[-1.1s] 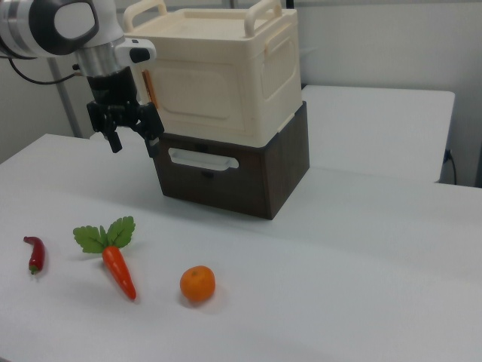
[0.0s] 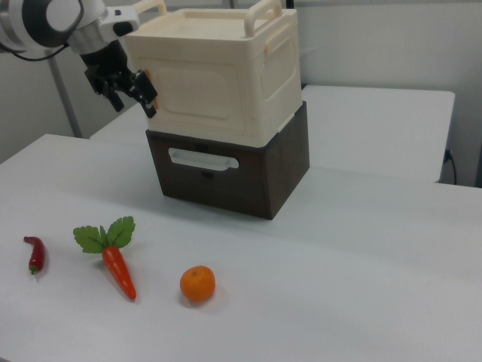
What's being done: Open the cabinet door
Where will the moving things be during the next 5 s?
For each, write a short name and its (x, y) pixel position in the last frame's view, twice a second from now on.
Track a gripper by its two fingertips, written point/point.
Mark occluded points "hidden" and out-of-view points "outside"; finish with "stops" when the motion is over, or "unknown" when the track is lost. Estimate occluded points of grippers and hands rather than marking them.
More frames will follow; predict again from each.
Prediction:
cream cabinet door with copper handle: (191, 97) (191, 97) (191, 97) (191, 97) (191, 97) (190, 97) (188, 98) (187, 99) (185, 100) (183, 104) (180, 109)
gripper: (152, 115)/(123, 110) (160, 98)/(132, 91) (162, 88)/(137, 86) (153, 90)/(143, 89) (156, 93)/(145, 93) (152, 95)/(148, 95) (146, 100)/(142, 100) (145, 105)/(128, 105) (140, 66)/(112, 67) (147, 60)/(119, 61) (153, 78)/(126, 79)

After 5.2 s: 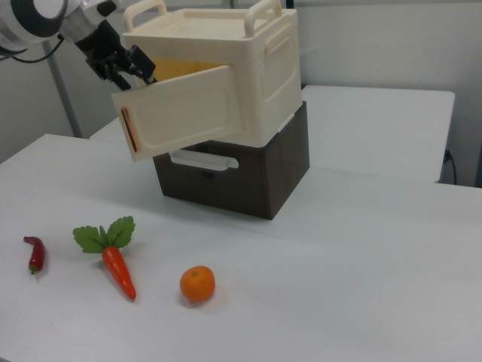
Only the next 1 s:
cream cabinet door with copper handle: (179, 112) (202, 119) (225, 126)
gripper: (157, 88)/(130, 89) (150, 109)/(122, 112) (150, 143)/(120, 141)

